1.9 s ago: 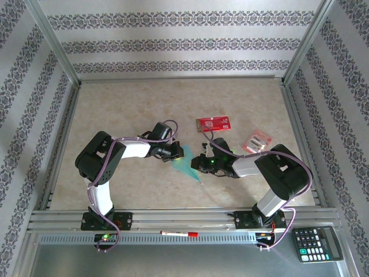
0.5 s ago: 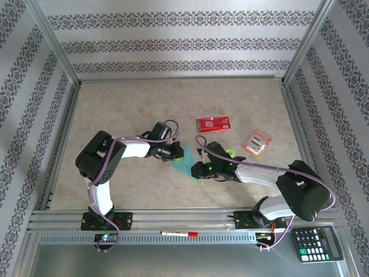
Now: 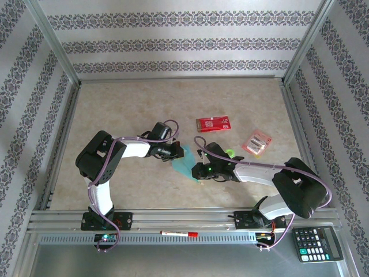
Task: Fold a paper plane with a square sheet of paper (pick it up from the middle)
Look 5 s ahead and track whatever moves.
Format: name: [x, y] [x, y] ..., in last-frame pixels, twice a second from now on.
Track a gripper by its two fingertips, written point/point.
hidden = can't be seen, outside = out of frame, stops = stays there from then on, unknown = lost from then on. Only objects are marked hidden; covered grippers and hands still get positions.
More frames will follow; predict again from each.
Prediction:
robot's right gripper: [193, 174]/[194, 174] [193, 175]/[194, 175] [193, 175]/[194, 175] [194, 175]/[195, 175] [194, 176]/[196, 176] [195, 176]/[197, 176] [195, 175]/[196, 175] [196, 178]/[197, 178] [196, 177]/[197, 177] [196, 179]/[197, 179] [197, 180]/[198, 180]

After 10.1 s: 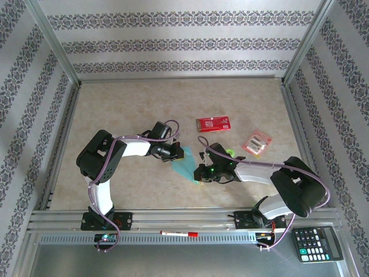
robot's left gripper: [184, 157]/[184, 157] [183, 157]/[184, 157] [184, 152]/[186, 151] [191, 170]/[191, 170] [192, 175]/[192, 175] [190, 172]/[190, 172] [185, 161]/[185, 161] [181, 154]/[181, 154] [180, 148]/[180, 148] [176, 140]/[176, 140] [168, 142]/[172, 140]
robot's right gripper: [194, 178]/[194, 178] [194, 179]/[194, 179] [194, 179]/[194, 179] [194, 179]/[194, 179] [194, 179]/[194, 179] [195, 179]/[195, 179] [194, 179]/[194, 179] [194, 179]/[194, 179] [194, 178]/[194, 178] [195, 179]/[195, 179] [199, 172]/[203, 172]

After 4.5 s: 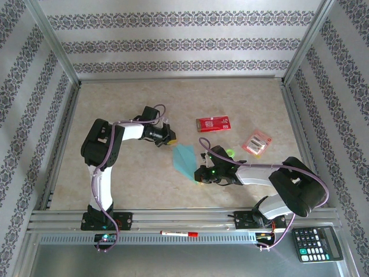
light blue folded paper: [186, 163] [187, 164] [188, 165] [195, 159] [204, 152] [204, 157] [200, 161] [197, 163] stops
robot's left gripper: [176, 140]/[176, 140] [168, 142]/[171, 139] [168, 149]/[172, 146] [168, 149]/[172, 146] [164, 145]/[168, 142] [151, 139]/[156, 135] [147, 147]/[152, 142] [186, 160]/[189, 158] [192, 158]/[194, 158] [180, 152]/[183, 150] [190, 159]/[190, 159]
robot's right gripper: [195, 179]/[195, 179] [199, 172]/[203, 173] [195, 168]/[201, 168] [193, 166]/[195, 166] [205, 150]/[205, 150] [203, 158]/[203, 158] [181, 163]/[184, 161] [202, 167]/[205, 166] [195, 171]/[196, 171] [192, 170]/[193, 170] [191, 170]/[192, 170]

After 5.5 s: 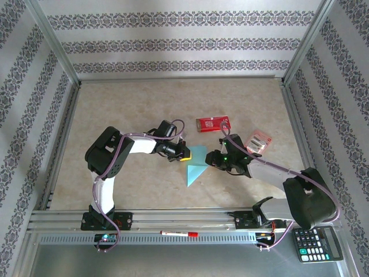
robot's left gripper: [191, 158]/[191, 158] [191, 158]/[191, 158] [190, 158]/[190, 158] [191, 158]/[191, 158] [190, 153]/[191, 153] [189, 166]/[189, 166] [186, 168]/[186, 168] [185, 165]/[185, 165] [191, 167]/[191, 167] [188, 168]/[188, 168] [188, 168]/[188, 168]

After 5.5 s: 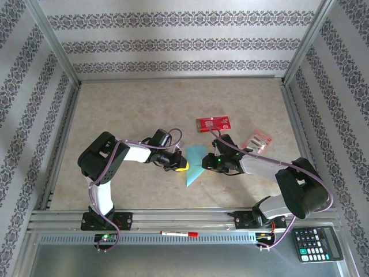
robot's right gripper: [204, 165]/[209, 167] [202, 160]/[207, 162] [204, 161]/[209, 162] [198, 162]/[203, 163] [200, 158]/[205, 159] [199, 153]/[204, 154] [196, 157]/[200, 158] [198, 161]/[202, 163] [200, 162]/[204, 164] [200, 164]/[203, 167] [202, 162]/[203, 163]

